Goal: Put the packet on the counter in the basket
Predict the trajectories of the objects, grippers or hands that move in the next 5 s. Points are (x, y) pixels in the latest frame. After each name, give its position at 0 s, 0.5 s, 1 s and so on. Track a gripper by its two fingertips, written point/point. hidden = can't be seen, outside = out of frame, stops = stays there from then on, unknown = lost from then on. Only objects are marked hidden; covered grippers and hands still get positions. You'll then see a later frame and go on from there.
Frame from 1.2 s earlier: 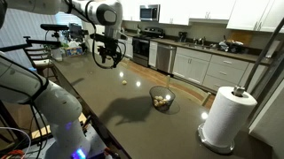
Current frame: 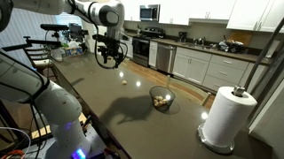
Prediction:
gripper: (116, 68)/(106, 64) (123, 67)/(113, 63) (124, 69)/(113, 67) (122, 73)/(112, 70) (125, 75)/(115, 74) (129, 74)/(120, 74) (130, 80)/(121, 79) (127, 82)/(118, 80) (125, 83)/(118, 82) (125, 83)/(122, 83) (126, 83)/(124, 82)

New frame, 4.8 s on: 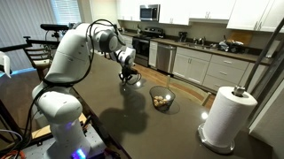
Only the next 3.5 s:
small tan packet: (124, 82) (127, 77) (134, 67) (145, 68) (153, 73) (156, 81) (158, 90) (159, 100)
gripper: (125, 83)/(123, 83) (128, 79)/(126, 79) (135, 68)/(132, 68) (147, 68)/(145, 67) (155, 74)/(152, 73) (157, 79)/(155, 77) (158, 80)/(154, 77) (159, 79)/(152, 75)

